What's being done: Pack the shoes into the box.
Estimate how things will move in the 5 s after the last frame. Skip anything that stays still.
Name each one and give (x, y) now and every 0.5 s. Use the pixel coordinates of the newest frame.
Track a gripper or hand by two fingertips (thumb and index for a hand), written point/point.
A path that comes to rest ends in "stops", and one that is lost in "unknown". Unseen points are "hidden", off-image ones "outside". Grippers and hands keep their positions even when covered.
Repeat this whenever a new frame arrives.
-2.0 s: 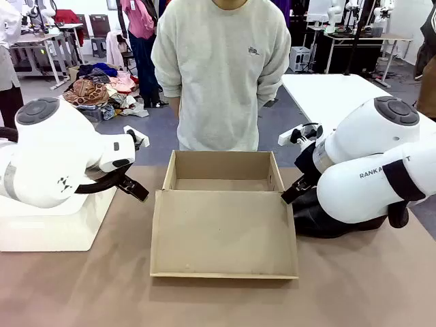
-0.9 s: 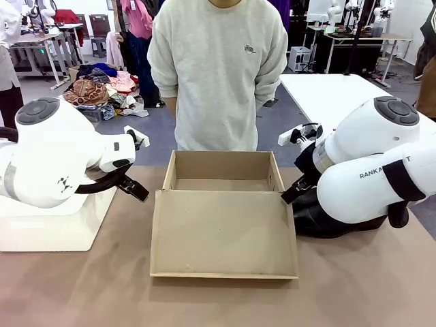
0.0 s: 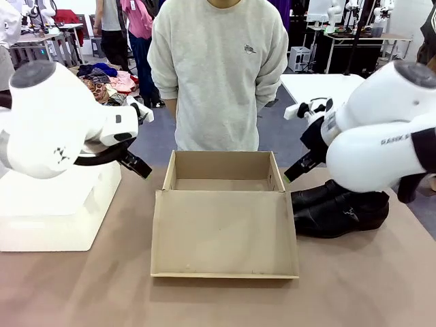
white tissue paper sheet: (45, 185) (45, 185) (45, 185) (45, 185) (45, 185) (45, 185) (43, 182) (57, 104) (162, 70) (202, 105) (219, 154)
hand on the left: outside outside outside outside (170, 143)/(163, 151) (82, 163)/(57, 166) (42, 161)/(25, 161) (84, 51)/(73, 45) (166, 9)/(169, 5) (186, 46)/(189, 46) (188, 96)/(188, 100)
hand on the right: outside outside outside outside (260, 156)/(265, 163) (263, 155)/(270, 162) (270, 157)/(277, 165) (231, 126)/(226, 133) (201, 103)/(197, 114) (222, 130)/(221, 138) (253, 169)/(256, 172)
robot's left gripper: (150, 179)/(126, 165) (146, 155)/(123, 139) (138, 140)/(119, 120) (126, 137)/(112, 116) (115, 136)/(102, 118) stops
robot's right gripper: (311, 164)/(288, 178) (318, 141)/(295, 157) (325, 125)/(307, 143) (331, 120)/(320, 140) (325, 127)/(318, 146) (326, 128)/(318, 146) (327, 128)/(318, 146) (331, 123)/(323, 143) (348, 117)/(353, 139) (364, 109)/(374, 130) (363, 107)/(373, 128)

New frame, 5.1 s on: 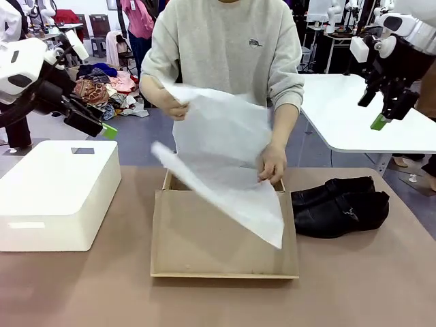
white tissue paper sheet: (223, 163) (222, 172) (222, 181) (221, 188) (221, 194) (222, 195) (222, 197) (223, 200) (223, 204) stops
hand on the left: (188, 106)/(187, 111) (200, 110)/(198, 120) (208, 175)/(200, 191) (211, 192)/(205, 213) (213, 197)/(205, 221) (230, 207)/(226, 230) (240, 211)/(239, 232) (226, 191)/(222, 208) (211, 171)/(204, 183) (199, 155)/(190, 163) (198, 151)/(192, 157)
hand on the right: (260, 177)/(263, 179) (262, 181)/(264, 186) (252, 175)/(254, 183) (209, 153)/(210, 169) (216, 183)/(222, 193) (204, 155)/(207, 168) (197, 135)/(199, 148) (214, 144)/(218, 155) (230, 153)/(236, 161) (246, 160)/(254, 165) (259, 159)/(265, 165)
robot's right gripper: (363, 107)/(373, 128) (361, 110)/(372, 131) (361, 128)/(370, 147) (359, 145)/(368, 164) (359, 147)/(368, 167) (359, 148)/(367, 168) (361, 160)/(368, 178) (352, 162)/(359, 180) (350, 165)/(357, 183) (347, 169)/(355, 187) (344, 175)/(352, 192)

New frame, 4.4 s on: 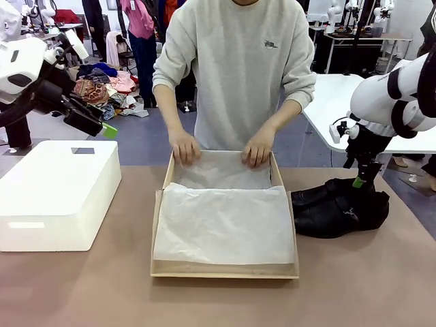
black leather shoe: (331, 195) (331, 195) (331, 195) (331, 195) (335, 191) (339, 175) (340, 146) (311, 142) (311, 144) (289, 140) (268, 136)
hand on the left: (200, 155)/(190, 164) (198, 151)/(191, 158) (197, 147)/(193, 152) outside outside outside outside outside outside outside outside
hand on the right: (243, 160)/(251, 166) (257, 159)/(263, 165) (270, 158)/(275, 165) outside outside outside outside outside outside outside outside
robot's right gripper: (348, 168)/(356, 186) (344, 174)/(353, 191) (344, 179)/(351, 194) (346, 186)/(349, 192) (349, 186)/(350, 186) (360, 163)/(360, 163) (358, 138)/(358, 138) (330, 132)/(331, 133) (330, 135)/(330, 135) (328, 135)/(328, 136) (294, 127)/(294, 127)

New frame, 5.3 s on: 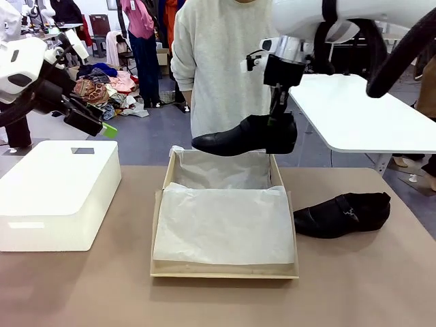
black leather shoe: (249, 136) (241, 144) (236, 149) (232, 155) (225, 167) (225, 176) (226, 183) (227, 188) (228, 191) stops
robot's right gripper: (273, 128)/(273, 128) (259, 138)/(259, 139) (259, 140)/(259, 140) (254, 145)/(254, 145) (247, 159)/(247, 160) (247, 167)/(247, 168) (247, 174)/(247, 175) (247, 176)/(247, 179) (249, 160)/(249, 171) (250, 152)/(250, 166) (259, 137)/(262, 151)

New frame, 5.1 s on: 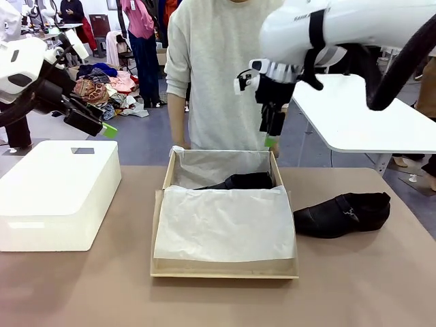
white tissue paper sheet: (224, 205) (224, 205) (224, 205) (224, 206) (224, 206) (224, 205) (224, 202) (224, 196) (224, 195) (225, 201) (226, 207)
black leather shoe: (228, 191) (228, 191) (227, 189) (223, 176) (219, 172) (218, 176) stops
hand on the left: (189, 147)/(184, 153) (207, 136)/(204, 143) (219, 124)/(217, 132) (214, 148)/(208, 158) (210, 165)/(210, 176) (211, 173)/(208, 181) (205, 167)/(198, 172) (189, 139)/(183, 147) (183, 128)/(177, 138) (192, 140)/(185, 153) (202, 153)/(193, 168)
hand on the right: (270, 151)/(275, 158) (264, 142)/(266, 152) (244, 155)/(247, 165) (234, 161)/(237, 174) (225, 167)/(230, 178) (230, 172)/(230, 183) (238, 167)/(235, 179) (249, 149)/(246, 159) (254, 141)/(252, 151) (249, 150)/(252, 163) (245, 159)/(251, 175)
robot's right gripper: (264, 132)/(268, 146) (294, 118)/(299, 133) (324, 128)/(331, 144) (328, 142)/(335, 158) (328, 141)/(335, 158) (328, 141)/(335, 158) (335, 137)/(342, 154) (361, 146)/(371, 165) (370, 163)/(380, 183) (369, 167)/(379, 187) (367, 171)/(377, 190)

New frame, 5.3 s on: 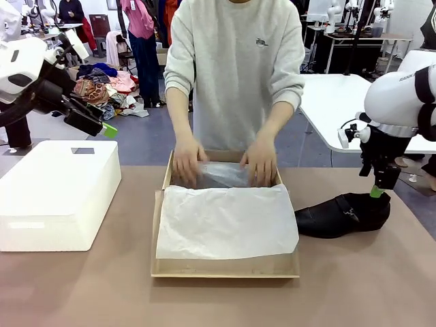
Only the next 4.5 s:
black leather shoe with silver buckle: (342, 216) (342, 216) (342, 216) (342, 216) (342, 216) (345, 218) (347, 207) (351, 177) (350, 162) (349, 161)
hand on the left: (207, 161)/(198, 177) (205, 121)/(203, 129) (200, 138)/(198, 143) outside outside outside outside outside outside outside
hand on the right: (242, 164)/(251, 182) (278, 144)/(281, 151) (283, 161)/(287, 166) outside outside outside outside outside outside outside
robot's right gripper: (364, 177)/(373, 196) (363, 182)/(371, 201) (360, 189)/(368, 208) (357, 194)/(366, 214) (358, 203)/(364, 216) (363, 208)/(364, 210) (366, 206)/(366, 207) (373, 170)/(373, 170) (372, 158)/(372, 158) (373, 160)/(372, 161)

